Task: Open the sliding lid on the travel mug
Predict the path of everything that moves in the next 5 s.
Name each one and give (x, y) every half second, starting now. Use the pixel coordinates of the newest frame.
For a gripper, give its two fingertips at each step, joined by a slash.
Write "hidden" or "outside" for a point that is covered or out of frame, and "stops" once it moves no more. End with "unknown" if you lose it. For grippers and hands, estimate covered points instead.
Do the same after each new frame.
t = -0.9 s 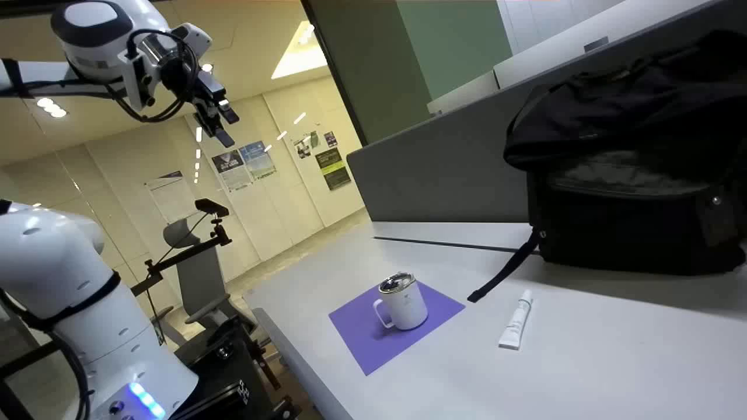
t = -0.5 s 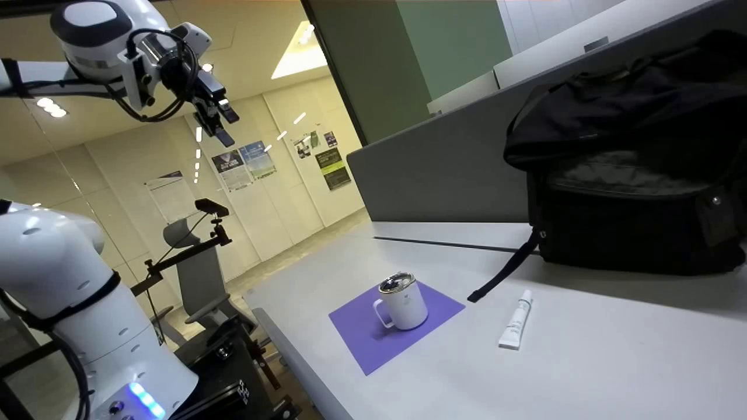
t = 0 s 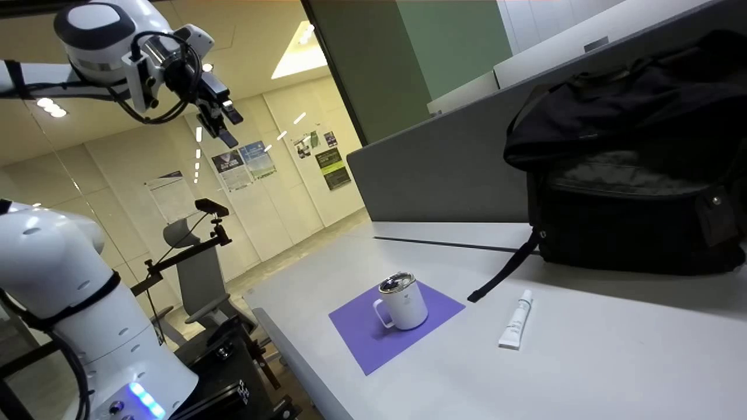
black robot gripper: (235, 146)/(239, 121) (283, 194)/(292, 182) (315, 215)/(322, 206) (346, 233)/(351, 228) (358, 240)/(362, 236) (364, 245)/(369, 241) (375, 260)/(379, 257) (387, 282)/(391, 279) (392, 286)/(396, 284) stops

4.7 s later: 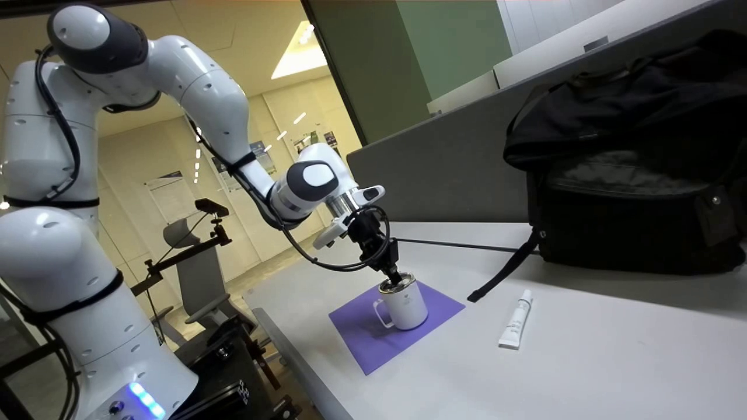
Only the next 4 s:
black robot gripper: (396, 284)/(399, 281) (393, 283)/(396, 281) (390, 283)/(394, 280) (388, 283)/(391, 280) (390, 287)/(393, 285) (393, 286)/(397, 284) (390, 260)/(394, 258) (382, 231)/(393, 227) (371, 228)/(394, 223)

